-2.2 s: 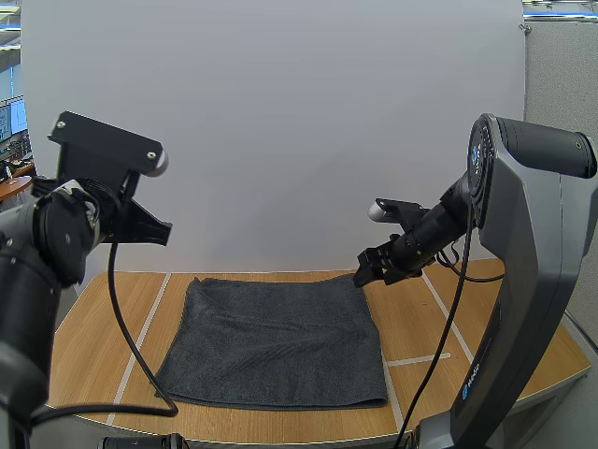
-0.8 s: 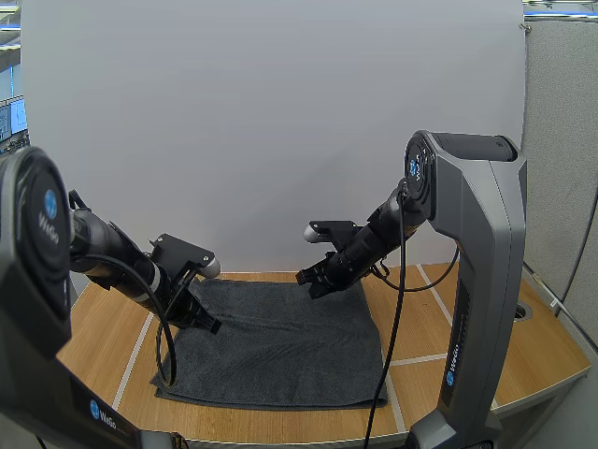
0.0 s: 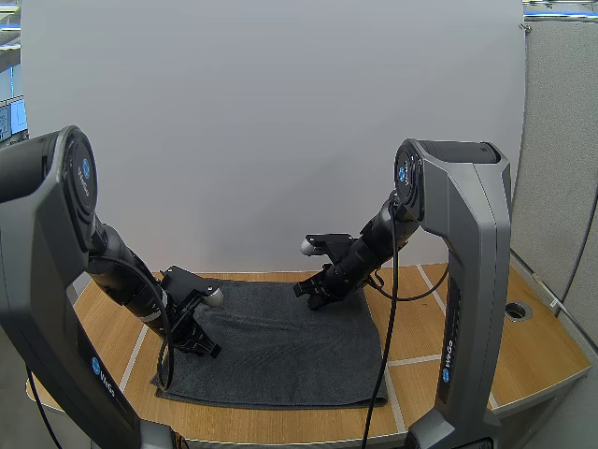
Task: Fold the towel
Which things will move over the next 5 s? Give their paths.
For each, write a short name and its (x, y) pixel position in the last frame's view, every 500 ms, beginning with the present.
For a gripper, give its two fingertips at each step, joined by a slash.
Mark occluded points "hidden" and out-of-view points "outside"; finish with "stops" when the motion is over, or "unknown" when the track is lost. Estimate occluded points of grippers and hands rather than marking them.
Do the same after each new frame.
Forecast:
dark gray towel: (276, 344) (282, 334) stops
right gripper: (311, 309)/(309, 302) (320, 301)/(318, 296) (320, 301)/(318, 296) (324, 294)/(321, 289) (327, 288)/(324, 282) (260, 292)/(256, 286) (240, 296)/(236, 289) (238, 295)/(232, 287) (236, 294)/(227, 284) (234, 292)/(222, 281) (237, 290)/(229, 283)

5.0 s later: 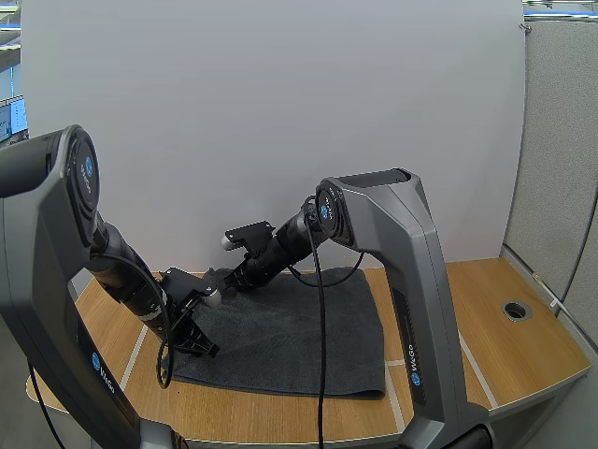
left gripper: (202, 350)/(206, 352) (202, 351)/(206, 353) (201, 355)/(206, 357) (202, 358)/(206, 360) (202, 359)/(206, 361) (202, 359)/(206, 361) (202, 359)/(206, 361) (202, 360)/(206, 361) (201, 361)/(205, 363) (197, 352)/(201, 354) (191, 325)/(196, 327)
right gripper: (237, 290)/(229, 283) (234, 283)/(231, 280) (240, 271)/(235, 266) (230, 274)/(227, 269) (220, 283)/(216, 279) (204, 285)/(201, 281) (215, 262)/(211, 257) (264, 265)/(261, 260) (303, 302)/(300, 298) (327, 336)/(324, 332) (349, 353)/(345, 349)

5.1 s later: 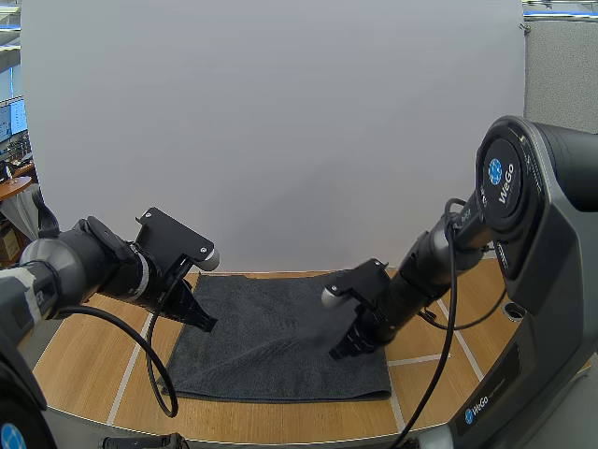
dark gray towel: (280, 340) (280, 340) (280, 340) (280, 340) (285, 340) (307, 345) stops
left gripper: (190, 320)/(194, 322) (190, 319)/(194, 321) (190, 319)/(194, 321) (190, 319)/(194, 321) (190, 319)/(194, 321) (190, 319)/(194, 321) (190, 319)/(194, 321) (188, 317)/(193, 319) (183, 309)/(188, 311) (184, 311)/(189, 313) (187, 316)/(192, 318)
right gripper: (353, 356)/(349, 353) (389, 366)/(385, 362) (373, 342)/(369, 339) (365, 353)/(361, 348) (366, 361)/(362, 356) (403, 359)/(399, 355) (408, 339)/(404, 334) (407, 298)/(405, 292) (389, 303)/(388, 296) (364, 283)/(364, 276) (354, 302)/(351, 297)

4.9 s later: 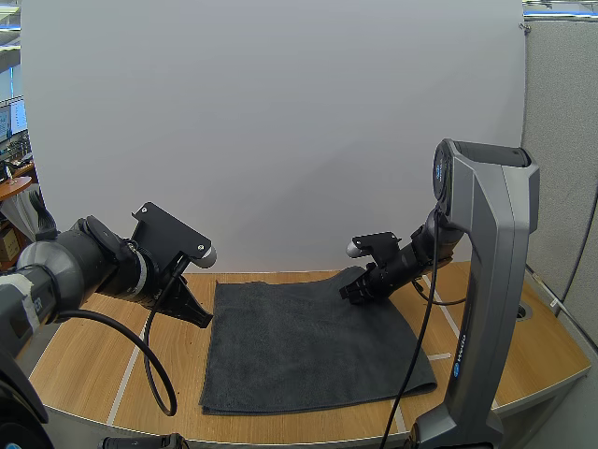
dark gray towel: (310, 346) (314, 337) (314, 337) (314, 337) (314, 337) (314, 337) (314, 337) (314, 337) (314, 332) (308, 335) (297, 338)
right gripper: (352, 303)/(350, 297) (359, 299)/(356, 294) (388, 264)/(386, 257) (390, 278)/(389, 271) (379, 282)/(381, 273) (362, 277)/(366, 265) (366, 279)/(368, 267) (367, 280)/(368, 273) (358, 261)/(358, 254) (321, 259)/(321, 251) (280, 266)/(280, 258)

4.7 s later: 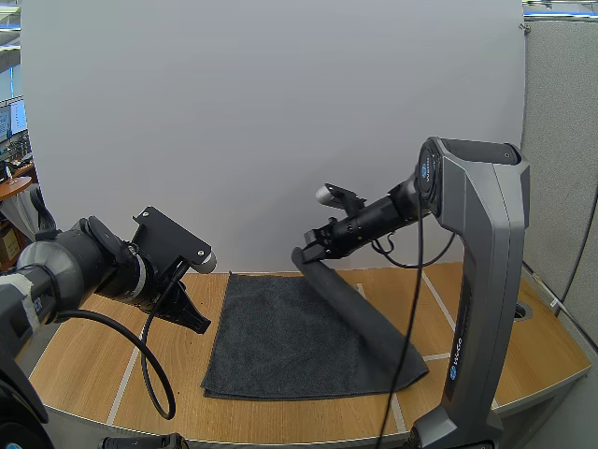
dark gray towel: (305, 337) (292, 339) (285, 339) (281, 337) (276, 337) stops
left gripper: (185, 320)/(190, 322) (180, 302)/(185, 304) (175, 286)/(179, 288) (176, 297)/(180, 299) (176, 297)/(180, 299) (181, 307)/(186, 309) (185, 314)/(190, 316) (185, 314)/(189, 316) (187, 315)/(192, 317) (205, 334)/(210, 335) (223, 353)/(229, 353)
right gripper: (304, 260)/(304, 253) (264, 269)/(263, 262) (253, 269)/(251, 263) (256, 268)/(253, 262) (246, 272)/(243, 267) (239, 277)/(233, 271) (233, 276)/(224, 269) (244, 261)/(238, 249) (307, 282)/(300, 269) (314, 319)/(307, 300) (320, 357)/(313, 330)

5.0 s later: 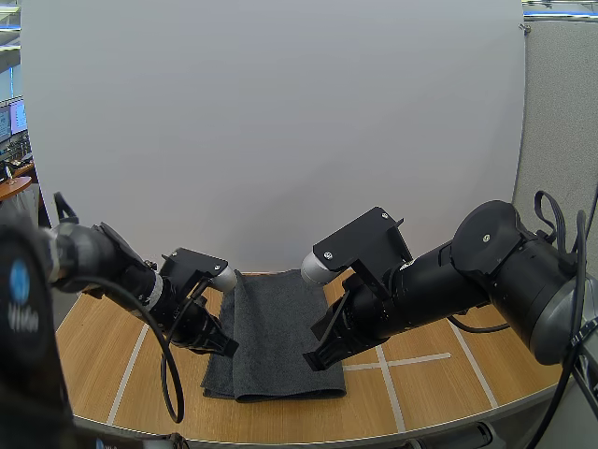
left gripper: (223, 353)/(229, 353) (239, 369)/(245, 365) (249, 375)/(254, 368) (250, 378)/(255, 369) (251, 380)/(256, 371) (253, 376)/(259, 368) (240, 373)/(245, 367) (227, 369)/(232, 363) (214, 365)/(218, 360) (209, 356)/(214, 350) (211, 343)/(216, 336)

